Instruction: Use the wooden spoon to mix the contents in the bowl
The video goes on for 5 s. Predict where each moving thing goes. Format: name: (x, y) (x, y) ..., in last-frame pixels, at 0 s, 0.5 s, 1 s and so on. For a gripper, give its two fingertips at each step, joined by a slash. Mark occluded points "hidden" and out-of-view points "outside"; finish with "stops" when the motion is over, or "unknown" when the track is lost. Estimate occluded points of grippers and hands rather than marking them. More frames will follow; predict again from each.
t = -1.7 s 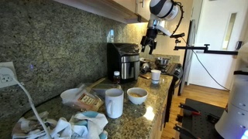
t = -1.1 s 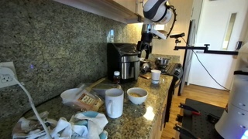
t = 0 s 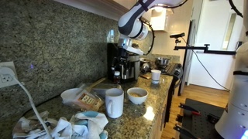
gripper: (124, 75)/(114, 74) (123, 74)/(113, 73) (121, 80)/(110, 80) (110, 82)/(99, 81) (103, 82)/(90, 80) (102, 83)/(89, 82) (102, 80)/(90, 79) (106, 80)/(94, 80) (106, 82)/(95, 81) (107, 81)/(95, 81) (106, 82)/(97, 82)

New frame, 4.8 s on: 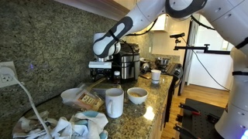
wooden spoon: (91, 87) (92, 87) (92, 87) (93, 85) (95, 82) (97, 80) (101, 79) (104, 79) (108, 79) (107, 77) (111, 74)
clear plastic food bag with label: (84, 99) (89, 98) (93, 97) (96, 96) (98, 96) (99, 95) (100, 95) (102, 96) stops
gripper: (107, 82)/(96, 82) (104, 83)/(99, 83) (103, 83)/(100, 83) (102, 81)/(98, 81) (100, 76)/(97, 76) (102, 76)/(99, 75) (108, 75)/(105, 75) (113, 76)/(110, 76) (113, 77)/(110, 77) (111, 74)/(107, 74) (115, 70)/(111, 71)

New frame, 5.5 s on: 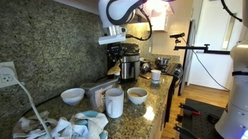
wooden spoon: (115, 69) (123, 75) (132, 75) (135, 76) (137, 80) (136, 82) (135, 85) (135, 85) (135, 86) (136, 87) (136, 88)
gripper: (120, 64)/(117, 64) (129, 68)/(125, 68) (137, 66)/(134, 67) (139, 65)/(136, 65) (140, 65)/(137, 66) (139, 65)/(136, 65) (139, 67)/(136, 67) (139, 68)/(136, 68) (139, 68)/(136, 68) (140, 69)/(136, 69) (141, 71)/(137, 71)

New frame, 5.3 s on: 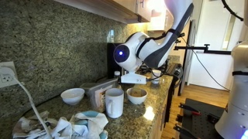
gripper: (140, 71)/(137, 71) (140, 70)/(136, 69) (139, 69)/(136, 70) (136, 70)/(133, 70) (136, 68)/(133, 69) (138, 67)/(134, 67) (135, 70)/(132, 70) (134, 69)/(131, 70) (135, 66)/(132, 67) (135, 68)/(132, 69) (135, 69)/(132, 70)

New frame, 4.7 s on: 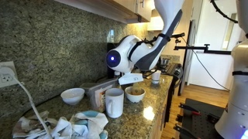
wooden spoon: (136, 88) (134, 87) (136, 87) (137, 87) (136, 86) (135, 85) (133, 82) (132, 78) (131, 76) (131, 75) (125, 73)
gripper: (135, 69)/(132, 70) (135, 69)/(132, 70) (136, 67)/(133, 67) (137, 68)/(133, 68) (137, 68)/(133, 69) (136, 68)/(133, 68) (136, 64)/(132, 65) (135, 59)/(132, 59) (135, 57)/(132, 57) (135, 58)/(132, 58) (133, 56)/(130, 56)

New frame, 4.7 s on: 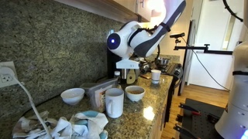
wooden spoon: (131, 75) (122, 72) (112, 70) (102, 70) (96, 74) (94, 80) (94, 88) (93, 93) (92, 96) stops
gripper: (135, 58)/(132, 58) (130, 54)/(127, 54) (119, 54)/(116, 53) (108, 54)/(105, 53) (104, 60)/(101, 59) (102, 65)/(99, 65) (102, 73)/(98, 72) (100, 82)/(97, 82) (100, 85)/(97, 85) (104, 81)/(93, 80) (101, 71)/(88, 70)

